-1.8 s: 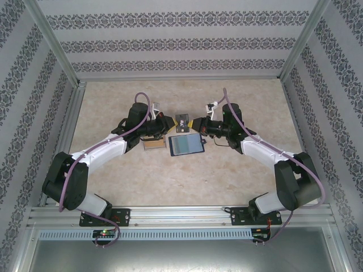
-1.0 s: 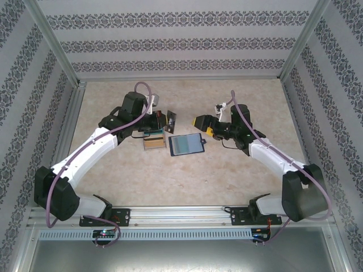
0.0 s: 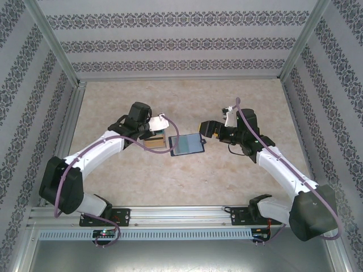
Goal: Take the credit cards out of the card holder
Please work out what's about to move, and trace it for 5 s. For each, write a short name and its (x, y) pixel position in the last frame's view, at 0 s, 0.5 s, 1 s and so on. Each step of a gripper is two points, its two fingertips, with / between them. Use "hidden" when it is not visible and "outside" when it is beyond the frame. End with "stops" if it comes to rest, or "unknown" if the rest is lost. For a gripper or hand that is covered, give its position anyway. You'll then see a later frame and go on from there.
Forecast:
robot's left gripper: (155, 123)/(155, 123) (156, 126)/(156, 126) (157, 126)/(157, 128) (154, 123)/(155, 126) (151, 111)/(156, 118) (149, 119)/(160, 121) (161, 145)/(167, 142) (173, 149)/(178, 147) (175, 149)/(180, 147) stops
robot's right gripper: (199, 126)/(210, 130) (199, 127)/(211, 131) (199, 128)/(211, 132) (199, 129)/(211, 133) (198, 130)/(211, 134) (196, 136)/(209, 139) (197, 143)/(199, 144) (195, 149)/(197, 149) (195, 148)/(199, 148) (198, 147)/(201, 148) (198, 147)/(201, 147)

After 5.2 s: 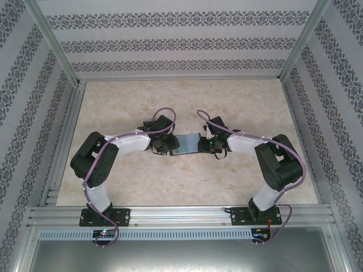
robot's left gripper: (175, 149)/(180, 147) (175, 151)/(180, 149) (175, 149)/(179, 147) (176, 149)/(180, 148) (174, 150)/(178, 148) (177, 150)/(185, 148) (178, 150)/(191, 145) (180, 148)/(195, 142) (180, 143)/(185, 142) (177, 146)/(177, 146) (177, 148)/(177, 148)
robot's right gripper: (198, 147)/(201, 147) (198, 147)/(201, 147) (198, 147)/(201, 147) (197, 147)/(199, 148) (197, 147)/(199, 148) (197, 147)/(199, 148) (197, 147)/(199, 148) (196, 147)/(199, 148) (199, 140)/(203, 141) (186, 139)/(188, 140) (184, 143)/(186, 143)

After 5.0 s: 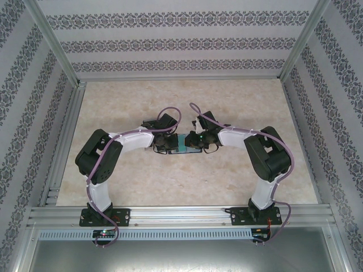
teal credit card: (180, 143) (180, 143) (182, 143) (183, 143) (186, 142) (196, 138) (194, 129) (188, 121) (184, 121) (181, 123) (168, 123)
robot's left gripper: (177, 148)/(177, 148) (177, 149)/(177, 149) (176, 148)/(176, 148) (176, 148)/(176, 148) (176, 148)/(176, 148) (174, 148)/(178, 147) (175, 130)/(182, 126) (181, 127)/(185, 123) (181, 126)/(183, 124) (181, 124)/(181, 124) (166, 124)/(166, 124)
robot's right gripper: (184, 143)/(186, 143) (183, 144)/(184, 144) (186, 143)/(186, 143) (185, 142)/(188, 143) (186, 142)/(186, 142) (199, 137)/(199, 137) (197, 128)/(197, 128) (191, 121)/(191, 121) (188, 121)/(189, 121) (185, 121)/(192, 126) (190, 122)/(200, 127)

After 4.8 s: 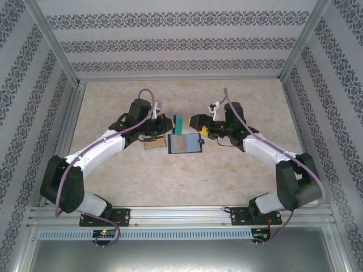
teal credit card: (178, 125) (158, 121) hidden hidden hidden hidden (153, 130) (153, 130) (153, 130) hidden hidden
robot's left gripper: (176, 127)/(176, 127) (156, 124)/(156, 124) (151, 131)/(151, 132) (154, 134)/(154, 134) (156, 134)/(156, 134) (153, 126)/(155, 131) (143, 110)/(155, 120) (130, 114)/(148, 114) (153, 139)/(159, 136) (168, 146)/(173, 144) (173, 146)/(178, 144)
robot's right gripper: (187, 122)/(196, 128) (191, 123)/(201, 127) (191, 124)/(202, 128) (191, 124)/(202, 128) (191, 125)/(202, 129) (191, 125)/(203, 130) (188, 132)/(201, 135) (191, 135)/(200, 136) (196, 144)/(197, 144) stops

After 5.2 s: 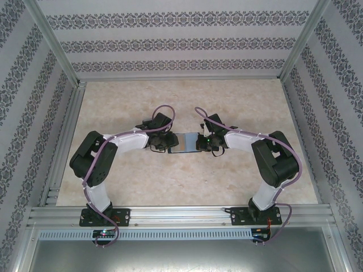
robot's left gripper: (174, 146)/(179, 144) (175, 147)/(179, 145) (173, 147)/(178, 146) (172, 148)/(177, 147) (173, 149)/(178, 148) (175, 146)/(179, 145) (174, 150)/(179, 149) (179, 149)/(188, 147) (179, 147)/(193, 143) (186, 144)/(199, 140) (195, 142)/(204, 140)
robot's right gripper: (196, 146)/(197, 146) (196, 145)/(196, 145) (196, 145)/(196, 145) (196, 145)/(196, 146) (196, 145)/(196, 146) (196, 145)/(196, 146) (196, 146)/(196, 146) (196, 145)/(196, 146) (196, 146)/(196, 146) (199, 146)/(200, 146) (206, 143)/(208, 144)

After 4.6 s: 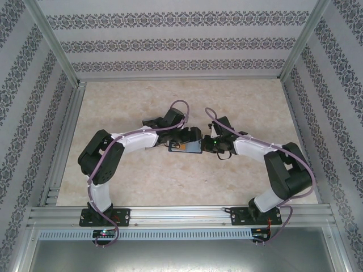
orange credit card: (180, 142) (180, 142) (179, 142) (179, 142) (179, 141) (181, 142) (188, 141) (194, 132) (192, 126) (187, 121) (186, 121)
robot's left gripper: (190, 142)/(202, 139) (192, 142)/(198, 140) (176, 145)/(176, 144) (175, 148)/(175, 148) (175, 149)/(176, 149) (175, 149)/(175, 149) (175, 149)/(175, 149) (172, 143)/(181, 141) (180, 129)/(185, 125) (185, 125)/(186, 123) (184, 126)/(185, 124)
robot's right gripper: (201, 145)/(202, 145) (205, 143)/(207, 144) (188, 140)/(189, 141) (185, 141)/(187, 142) (182, 142)/(184, 143) (184, 142)/(185, 142) (192, 142)/(192, 143) (197, 133)/(198, 133) (195, 126)/(195, 126) (192, 122)/(192, 122) (192, 123)/(192, 123)

